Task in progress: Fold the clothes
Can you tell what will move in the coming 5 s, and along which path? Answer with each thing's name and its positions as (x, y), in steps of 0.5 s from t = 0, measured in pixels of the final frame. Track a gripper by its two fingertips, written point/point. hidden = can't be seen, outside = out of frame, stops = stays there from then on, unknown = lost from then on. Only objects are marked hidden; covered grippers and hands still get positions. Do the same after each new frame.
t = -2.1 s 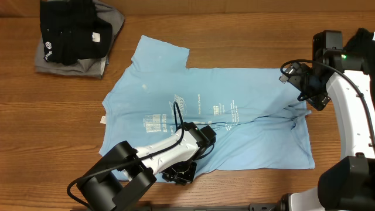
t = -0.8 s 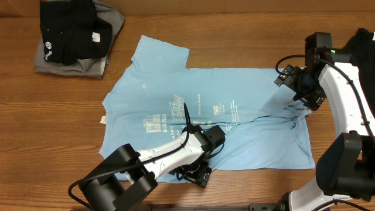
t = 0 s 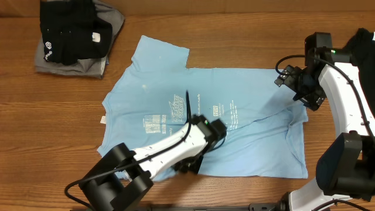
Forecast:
robot's left gripper: (175, 167)/(175, 167) (173, 106)/(199, 112) (185, 131)/(204, 138) (198, 129)/(213, 133) (197, 135)/(210, 139) (195, 134)/(208, 137) (189, 128)/(200, 130) (190, 128)/(199, 130) (191, 129)/(198, 130) (192, 127)/(199, 128) (193, 127)/(197, 127)

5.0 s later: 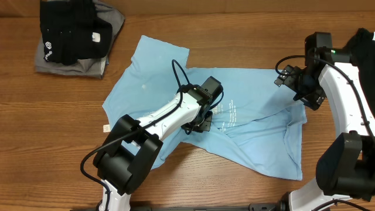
robot's left gripper: (193, 127)/(197, 127) (192, 129)/(192, 129) (188, 129)/(188, 129) (186, 130)/(188, 130) (187, 130)/(187, 130) (189, 123)/(198, 125) (193, 127)/(201, 128) (195, 125)/(203, 125) (195, 125)/(202, 124) (193, 127)/(201, 126) (195, 127)/(199, 127)

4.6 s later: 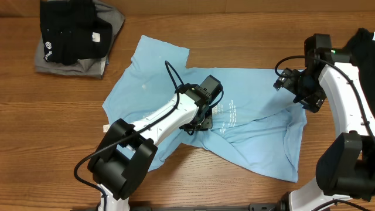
robot's left gripper: (193, 127)/(201, 127) (195, 127)/(199, 127) (192, 128)/(198, 128) (194, 127)/(201, 127) (191, 124)/(198, 124) (191, 124)/(198, 124) (190, 127)/(197, 127) (193, 127)/(201, 126) (195, 130)/(199, 130) (189, 132)/(189, 132) (186, 129)/(186, 129)
robot's right gripper: (278, 91)/(304, 107) (278, 91)/(303, 107) (278, 90)/(303, 106) (278, 90)/(303, 106) (278, 90)/(303, 106) (278, 90)/(303, 106) (278, 90)/(303, 106) (278, 90)/(303, 106) (278, 90)/(303, 106) (278, 90)/(303, 106) (276, 100)/(296, 114)

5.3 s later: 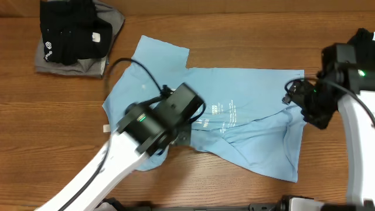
robot's left gripper: (174, 130)/(175, 131) (156, 156)/(156, 156) (158, 167)/(159, 167) (141, 163)/(142, 163) (127, 147)/(129, 147) (127, 146)/(131, 144) (121, 147)/(144, 141) (128, 155)/(154, 151) stops
robot's right gripper: (283, 103)/(305, 119) (283, 109)/(311, 130) (271, 126)/(296, 145) (265, 137)/(290, 156) (257, 147)/(279, 167) (265, 151)/(286, 174) (265, 160)/(286, 185) (262, 173)/(282, 197) (260, 172)/(280, 197) (262, 179)/(268, 187) (266, 178)/(266, 178)

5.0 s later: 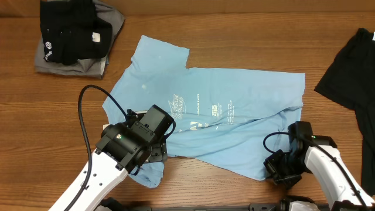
robot's left gripper: (128, 153)/(157, 149) (137, 146)/(168, 144) (123, 143)/(150, 134) (128, 157)/(152, 149) (128, 156)/(147, 147) (132, 156)/(147, 149) (124, 133)/(140, 128) (126, 141)/(142, 137) (129, 144)/(141, 141) (122, 138)/(135, 134) (130, 144)/(142, 140)
robot's right gripper: (266, 178)/(266, 178) (266, 170)/(266, 170) (269, 153)/(269, 153) (270, 148)/(270, 149) (270, 147)/(270, 148) (270, 146)/(271, 147) (269, 144)/(271, 146) (269, 144)/(272, 148) (269, 144)/(273, 149) stops

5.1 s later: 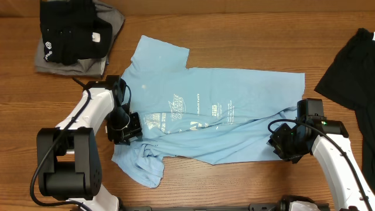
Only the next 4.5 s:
robot's left gripper: (131, 144)/(142, 140) (132, 144)/(142, 139) (132, 144)/(142, 138) (131, 145)/(140, 140) (135, 143)/(135, 143) (135, 142)/(135, 142) (135, 142)/(135, 142) (135, 142)/(135, 141) (134, 142)/(135, 142) (137, 133)/(138, 133)
robot's right gripper: (268, 144)/(274, 151) (268, 144)/(274, 151) (267, 144)/(274, 152) (267, 144)/(275, 153) (267, 143)/(276, 154) (270, 133)/(285, 152) (271, 133)/(278, 141) (269, 137)/(274, 142) (272, 142)/(272, 143) (281, 137)/(281, 137)

